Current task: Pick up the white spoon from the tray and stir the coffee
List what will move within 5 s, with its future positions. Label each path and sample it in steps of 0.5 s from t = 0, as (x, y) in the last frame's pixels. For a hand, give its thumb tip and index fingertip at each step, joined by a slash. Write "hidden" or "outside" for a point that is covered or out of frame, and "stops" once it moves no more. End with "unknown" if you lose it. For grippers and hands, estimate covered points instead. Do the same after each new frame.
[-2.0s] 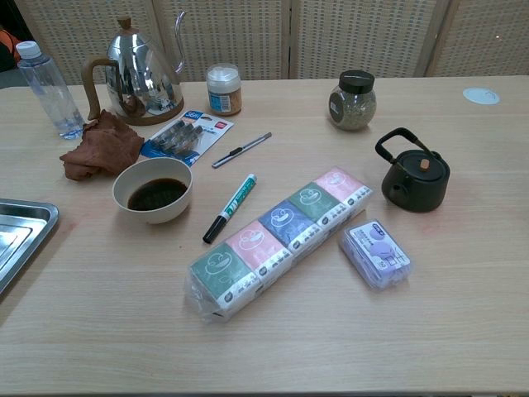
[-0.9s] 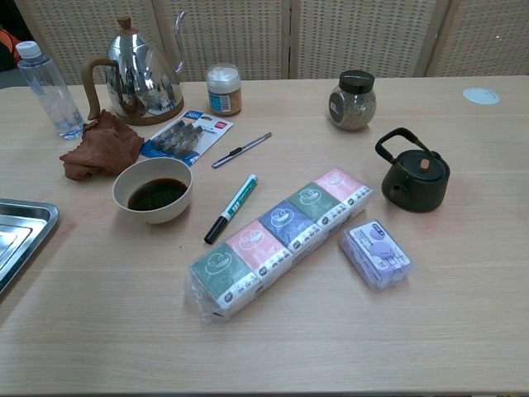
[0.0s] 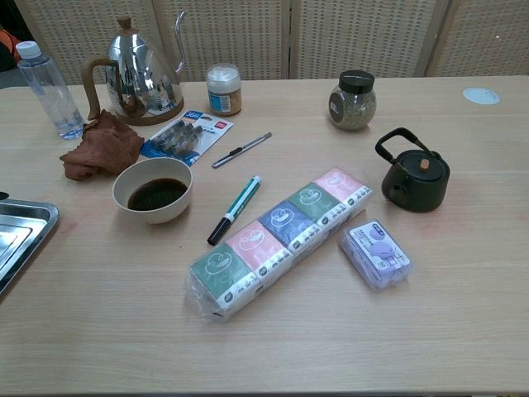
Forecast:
white plastic spoon: hidden hidden hidden hidden hidden hidden hidden hidden (68, 158) (129, 147) (153, 147)
black five-fingered robot hand: outside outside outside outside outside outside outside outside (58, 146)/(64, 132) (119, 129)/(124, 116) (142, 126)/(146, 114)

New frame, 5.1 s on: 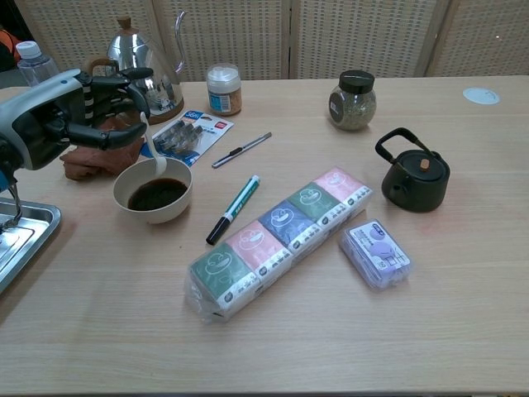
white plastic spoon: (155, 148) (168, 160) (179, 168) (181, 176) (177, 177) (168, 179) (172, 176) (179, 175) (171, 177) (170, 175) (180, 172)
black five-fingered robot hand: (143, 127)/(146, 115) (157, 138)/(160, 128) (171, 147)/(174, 138) (178, 159)/(182, 151) (172, 163)/(175, 154) (158, 164)/(160, 154) (167, 160)/(170, 150) (177, 163)/(180, 153) (165, 163)/(168, 154) (164, 158)/(167, 149) (177, 158)/(181, 149)

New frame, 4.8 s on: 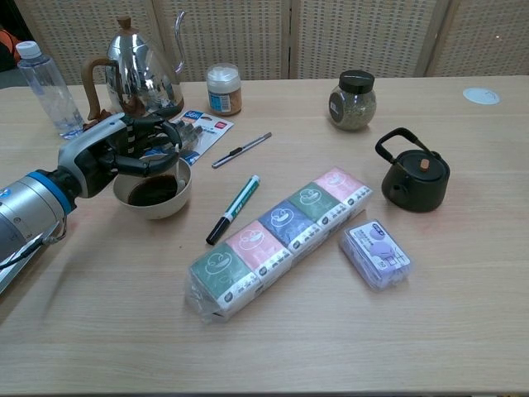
white plastic spoon: (179, 172) (178, 173) (167, 173) (177, 169) (179, 168) (169, 171) (172, 166) (175, 171) (165, 169) (176, 171) (187, 180)
black five-fingered robot hand: (175, 156)/(179, 146) (175, 159)/(178, 150) (158, 155)/(161, 145) (170, 151)/(173, 141) (172, 151)/(175, 141) (160, 153)/(164, 144) (164, 146)/(167, 137) (168, 155)/(171, 146) (157, 149)/(161, 139) (172, 156)/(176, 147) (174, 172)/(173, 125)

